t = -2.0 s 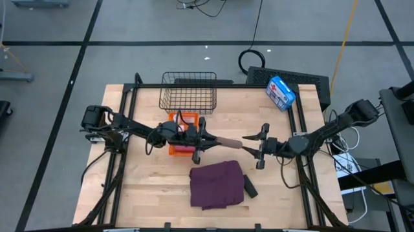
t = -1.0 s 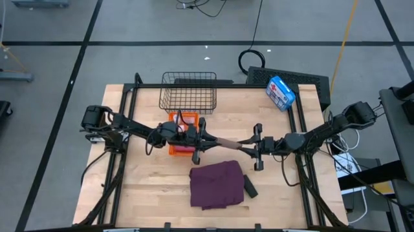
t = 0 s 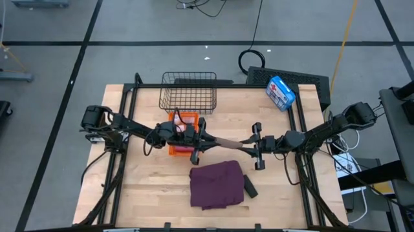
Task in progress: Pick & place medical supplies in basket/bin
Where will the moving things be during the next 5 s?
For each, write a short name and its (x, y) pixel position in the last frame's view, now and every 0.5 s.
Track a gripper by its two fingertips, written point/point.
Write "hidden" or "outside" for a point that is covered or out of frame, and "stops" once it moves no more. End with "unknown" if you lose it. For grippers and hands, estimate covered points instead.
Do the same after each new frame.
tan bandage roll: (228, 143) (226, 144) (221, 148) (219, 151) hidden hidden hidden hidden (185, 152) stops
robot's left gripper: (221, 141)/(221, 143) (214, 138)/(215, 144) (214, 140)/(215, 149) (220, 143)/(220, 155) (211, 153)/(211, 155) (189, 152)/(189, 154) (184, 150)/(184, 152) (184, 154)/(183, 156) (185, 147)/(184, 157) (184, 145)/(184, 154) (186, 142)/(186, 151)
robot's right gripper: (237, 147)/(237, 144) (235, 147)/(235, 146) (229, 150)/(229, 148) (229, 153)/(229, 152) (230, 155)/(230, 149) stops

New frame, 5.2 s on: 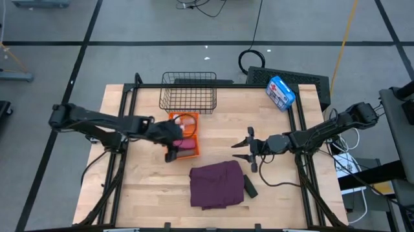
black bandage roll: (249, 186) (249, 186) (249, 186) (249, 186) (249, 186) (249, 182) (248, 165) (252, 160) (255, 155) (256, 153) (250, 153)
robot's left gripper: (185, 140)/(186, 150) (180, 164)/(181, 174) (181, 158)/(183, 167) (187, 159)/(187, 169) (189, 154)/(190, 164) (192, 154)/(192, 163) (195, 152)/(195, 162) (195, 152)/(195, 162) (195, 150)/(196, 160) (196, 150)/(197, 160) (198, 146)/(200, 155)
robot's right gripper: (232, 155)/(231, 148) (233, 155)/(232, 147) (239, 163)/(238, 156) (252, 181)/(251, 175) (252, 192)/(252, 184) (251, 198)/(250, 186) (249, 168)/(251, 158) (258, 163)/(260, 154) (266, 155)/(270, 147) (261, 157)/(264, 150) (257, 157)/(257, 155)

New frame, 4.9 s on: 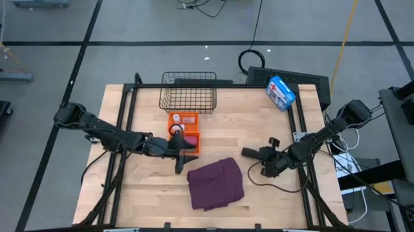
black bandage roll: (254, 154) (240, 150) (234, 147) (233, 146) (233, 142) (229, 139) (225, 143) (223, 148) (220, 147) stops
robot's left gripper: (198, 148)/(199, 158) (203, 140)/(205, 149) (219, 142)/(221, 153) (227, 141)/(229, 150) (229, 142)/(229, 144) (218, 134)/(218, 136) (217, 142)/(217, 145) (217, 149)/(216, 151) (212, 147)/(212, 149) stops
robot's right gripper: (257, 158)/(259, 154) (245, 149)/(245, 148) (235, 144)/(235, 142) (235, 144)/(235, 142) (235, 145)/(237, 141) (239, 148)/(242, 139) (232, 147)/(232, 136) (232, 143)/(234, 133) (233, 150)/(233, 140) (229, 155)/(228, 141) (226, 152)/(225, 144)

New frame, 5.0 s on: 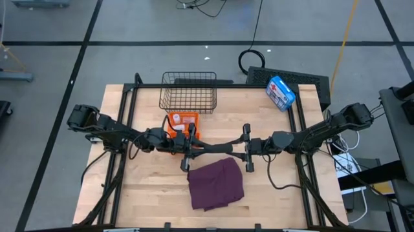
black bandage roll: (219, 148) (219, 149) (219, 150) (218, 150) (218, 151) (218, 151) (218, 151) (214, 150) (203, 147) (192, 145) (185, 144)
robot's left gripper: (212, 148)/(211, 151) (212, 149)/(211, 151) (212, 149)/(212, 152) (208, 146)/(208, 152) (209, 141)/(209, 152) (221, 142)/(221, 157) (219, 145)/(219, 156) (214, 147)/(214, 150) (191, 147)/(190, 150) (185, 146)/(185, 148) (186, 140)/(185, 149)

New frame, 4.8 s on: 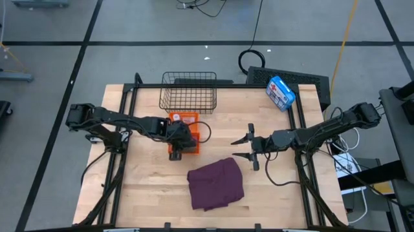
folded purple cloth: (216, 184) (216, 184) (216, 184) (216, 184) (216, 184) (216, 184) (216, 184) (216, 184) (205, 138) (194, 92) (189, 84)
robot's left gripper: (186, 143)/(186, 146) (185, 136)/(185, 148) (187, 142)/(187, 155) (188, 160)/(188, 173) (196, 177)/(195, 191) (200, 177)/(201, 189) (203, 174)/(204, 186) (204, 173)/(205, 185) (189, 150)/(189, 166) (181, 133)/(185, 149) (179, 133)/(183, 148)
robot's right gripper: (232, 153)/(231, 145) (232, 153)/(231, 145) (244, 166)/(244, 160) (246, 177)/(247, 174) (241, 193)/(245, 186) (230, 186)/(234, 181) (224, 184)/(226, 179) (227, 186)/(227, 185) (233, 152)/(233, 152) (215, 96)/(215, 95) (189, 74)/(189, 73)

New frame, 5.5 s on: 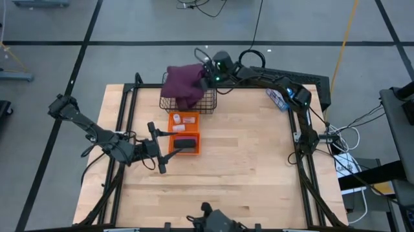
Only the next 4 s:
folded purple cloth: (185, 85) (190, 91) (193, 92) stops
robot's left gripper: (179, 133)/(183, 149) (179, 134)/(183, 149) (179, 134)/(183, 149) (179, 134)/(183, 149) (154, 119)/(159, 134) (164, 125)/(166, 138) (160, 118)/(160, 130) (162, 121)/(163, 132) (163, 122)/(164, 133)
robot's right gripper: (192, 85)/(193, 84) (197, 92)/(199, 91) (200, 94)/(204, 87) (203, 86)/(208, 78) (231, 81)/(236, 70) (262, 102)/(266, 91) (266, 114)/(269, 103) (266, 118)/(269, 107) (258, 125)/(260, 114)

